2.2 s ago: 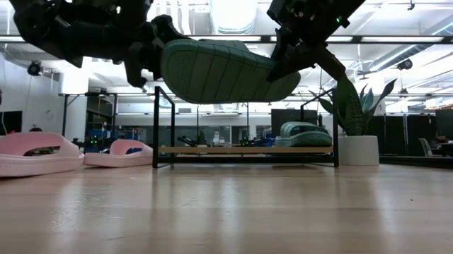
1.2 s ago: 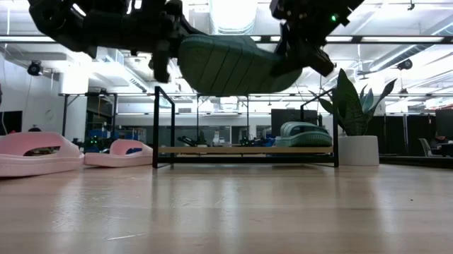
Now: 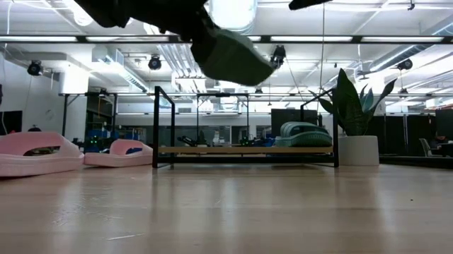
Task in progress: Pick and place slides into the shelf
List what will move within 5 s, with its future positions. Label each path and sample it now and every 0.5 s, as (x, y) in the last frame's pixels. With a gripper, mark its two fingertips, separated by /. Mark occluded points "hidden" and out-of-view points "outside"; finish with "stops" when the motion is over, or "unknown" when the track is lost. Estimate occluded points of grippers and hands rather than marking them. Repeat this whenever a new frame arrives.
dark green slide sandal: (232, 57) (240, 80) (251, 108) (255, 126) (259, 130) (263, 134) (268, 135) stops
robot's left gripper: (227, 33)/(227, 33) (235, 63)/(235, 63) (251, 89)/(251, 89) (258, 103)/(258, 103) (262, 109)/(262, 109) (270, 117)/(271, 118) (274, 117)/(278, 129) (282, 111)/(287, 122) (264, 86)/(265, 92) (212, 43)/(209, 39) (172, 49)/(172, 50)
robot's right gripper: (291, 10)/(293, 10) (290, 0)/(295, 1) outside outside outside outside outside outside outside outside (296, 5)/(296, 6)

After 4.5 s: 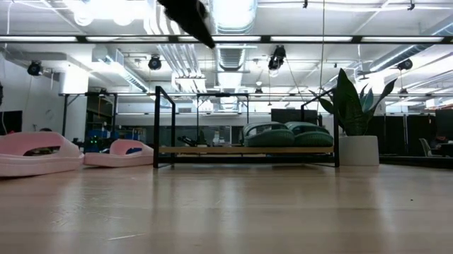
pink slide sandal: (121, 154) (121, 154) (121, 154) (121, 154) (121, 154) (121, 154) (122, 154) (124, 151) (131, 130) (139, 96) (148, 63)
robot's left gripper: (212, 43)/(209, 39) (172, 49)/(172, 50) (150, 73)/(147, 78) (147, 100)/(142, 108) (136, 124)/(131, 131) (136, 132)/(131, 140) (129, 137)/(125, 144) (132, 141)/(128, 149) (123, 130)/(123, 130) (121, 77)/(121, 77) (147, 58)/(147, 58)
robot's right gripper: outside (296, 5)/(296, 6) stops

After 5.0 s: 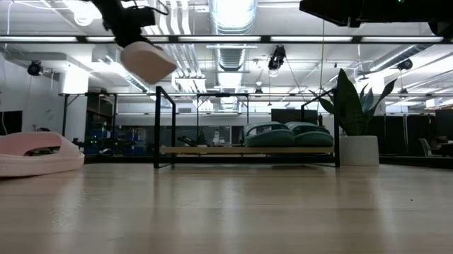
pink slide sandal: (148, 63) (174, 85) (200, 107) (212, 123) (215, 131) (217, 135) stops
robot's left gripper: (147, 58)/(147, 58) (188, 70)/(188, 70) (202, 101)/(202, 101) (205, 110)/(205, 110) (206, 122)/(206, 122) (211, 128)/(211, 128) (214, 128)/(215, 129) (218, 114)/(220, 122) (211, 115)/(209, 123) (217, 116)/(215, 124) (216, 119)/(215, 125)

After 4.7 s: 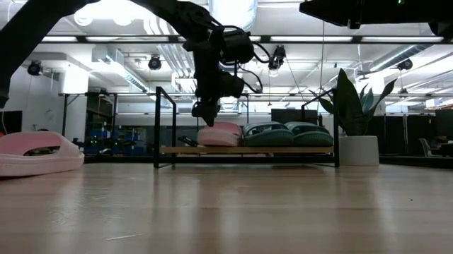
robot's left gripper: (214, 116)/(213, 124) (217, 121)/(216, 126) (216, 121)/(216, 122) (215, 117)/(215, 117) (214, 115)/(214, 115) (215, 123)/(215, 123) (218, 125)/(220, 129) (217, 117)/(223, 128) (210, 103)/(212, 109) (192, 42)/(190, 37) (125, 47)/(120, 40)

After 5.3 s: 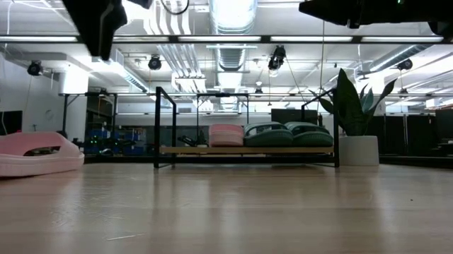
robot's left gripper: (107, 60)/(97, 57) (83, 84)/(68, 87) (70, 97)/(53, 104) (56, 106)/(38, 117) (55, 116)/(37, 128) (56, 118)/(38, 131) (55, 115)/(38, 127) (65, 114)/(52, 122) (51, 129)/(33, 142) (52, 129)/(37, 143) (49, 133)/(36, 145)

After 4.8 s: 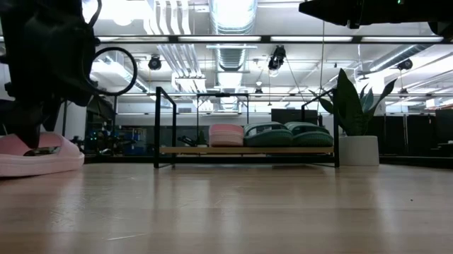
pink slide sandal: (32, 155) (31, 149) (30, 144) (41, 120) (56, 103) (67, 98) (82, 94) (111, 86) (143, 78) (166, 73) (189, 68)
robot's left gripper: (51, 131)/(36, 145) (44, 138)/(39, 143) (42, 132)/(41, 132) (64, 117)/(63, 117) (88, 104)/(88, 104) (101, 105)/(101, 105) (124, 100)/(124, 100) (149, 91)/(149, 91) (173, 76)/(173, 76) (187, 61)/(187, 61) (199, 52)/(199, 52)

